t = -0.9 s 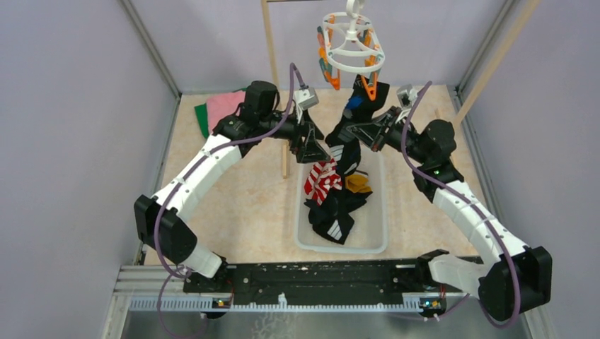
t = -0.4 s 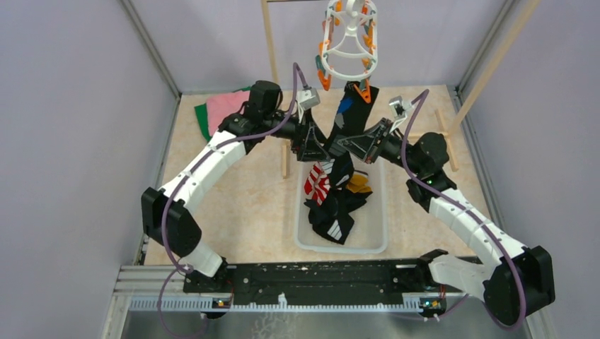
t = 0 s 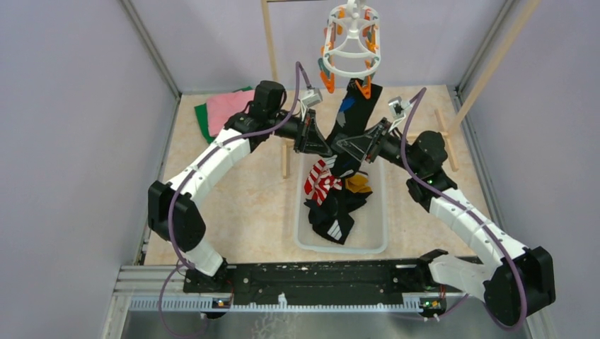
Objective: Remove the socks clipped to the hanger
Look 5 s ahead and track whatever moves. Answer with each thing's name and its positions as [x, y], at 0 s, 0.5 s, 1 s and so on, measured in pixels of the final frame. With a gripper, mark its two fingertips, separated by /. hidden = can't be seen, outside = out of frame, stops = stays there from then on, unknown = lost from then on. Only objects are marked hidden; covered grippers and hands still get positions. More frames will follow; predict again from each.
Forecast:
black sock with blue and grey patches: [351, 129] [334, 129] [317, 131] [317, 132] [318, 133] [318, 134] [318, 137] [319, 142] [321, 159] [322, 194] [328, 205]
robot's left gripper: [332, 152]/[332, 152] [321, 147]/[321, 147] [305, 143]/[305, 143] [307, 146]/[307, 146] [306, 147]/[306, 147] [305, 149]/[305, 149] [305, 152]/[305, 152] [305, 154]/[305, 154] [318, 178]/[318, 178] [329, 188]/[331, 201] [334, 173]/[334, 200]
robot's right gripper: [337, 140]/[340, 137] [366, 111]/[390, 106] [367, 89]/[382, 85] [355, 77]/[365, 72] [344, 82]/[352, 71] [340, 80]/[345, 69] [336, 78]/[338, 69] [336, 73]/[337, 72] [337, 76]/[339, 73] [348, 102]/[367, 92] [349, 167]/[365, 163]

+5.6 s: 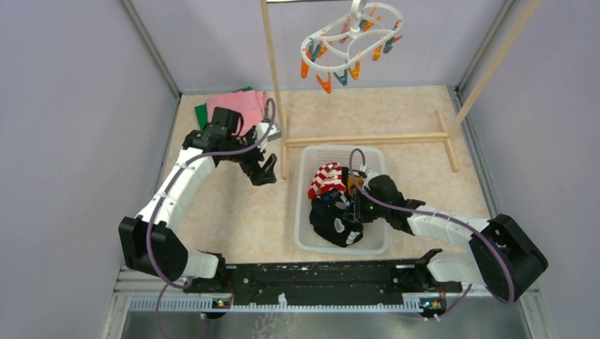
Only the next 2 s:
robot's left gripper: [265, 160]/[276, 180] [240, 156]/[259, 169] [230, 165]/[252, 170] [230, 164]/[253, 169] [227, 161]/[250, 166]
robot's right gripper: [344, 215]/[347, 215] [349, 150]/[374, 150] [409, 163]/[436, 174] [421, 165]/[447, 177] [410, 164]/[438, 170]

